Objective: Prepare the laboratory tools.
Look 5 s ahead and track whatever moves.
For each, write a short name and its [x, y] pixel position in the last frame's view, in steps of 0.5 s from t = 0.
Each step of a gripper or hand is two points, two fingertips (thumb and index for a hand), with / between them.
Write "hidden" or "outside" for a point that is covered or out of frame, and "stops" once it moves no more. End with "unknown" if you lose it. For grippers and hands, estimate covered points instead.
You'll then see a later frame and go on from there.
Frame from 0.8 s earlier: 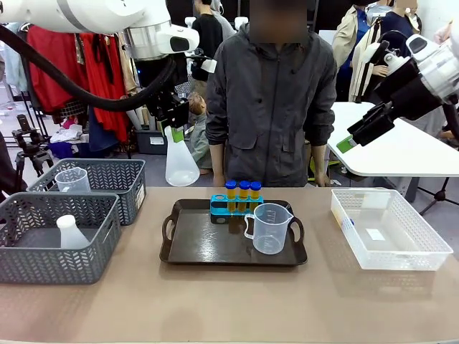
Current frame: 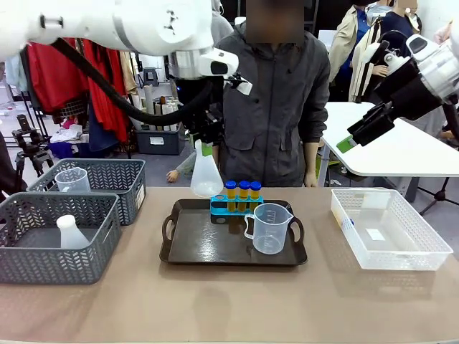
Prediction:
translucent white conical flask: [206, 171] [213, 193] [213, 211] [208, 224] [208, 227] stops
blue-capped test tube of amber liquid: [344, 219] [344, 219] [346, 220] [352, 212] [341, 169] [286, 108] [258, 56] [262, 12] hidden hidden hidden
hand on the right: [306, 188]/[311, 195] [335, 192]/[345, 195] [348, 208]/[361, 213] [349, 211]/[364, 216] [338, 171]/[354, 167] [279, 99]/[293, 93] [251, 42]/[261, 33] outside outside outside outside
robot's left gripper: [208, 155]/[201, 149] [219, 179]/[212, 172] [219, 199]/[213, 191] [213, 211]/[207, 203] [213, 214]/[206, 207] [214, 216]/[207, 208] [217, 218]/[204, 205] [219, 217]/[203, 200] [220, 217]/[204, 200] [220, 217]/[204, 201] [221, 199]/[205, 183]

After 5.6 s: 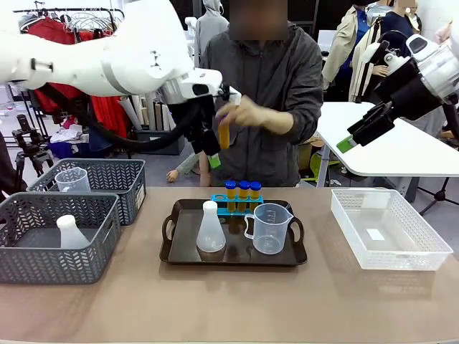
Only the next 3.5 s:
blue-capped test tube of amber liquid: [224, 129] [218, 185] [219, 197] stops
hand on the left: [210, 188]/[206, 195] [213, 186]/[208, 193] [214, 185]/[209, 191] [220, 185]/[215, 192] [222, 189]/[218, 195] [214, 185]/[210, 191] [207, 184]/[203, 190] outside
hand on the right: [226, 118]/[217, 115] [221, 170]/[213, 172] [224, 177]/[218, 180] [293, 186]/[300, 192] [305, 191]/[309, 198] [301, 189]/[304, 196] [290, 188]/[294, 194] outside
robot's left gripper: [216, 167]/[202, 154] [197, 146]/[187, 134] [183, 136]/[175, 124] [175, 130]/[171, 119] [167, 132]/[163, 122] stops

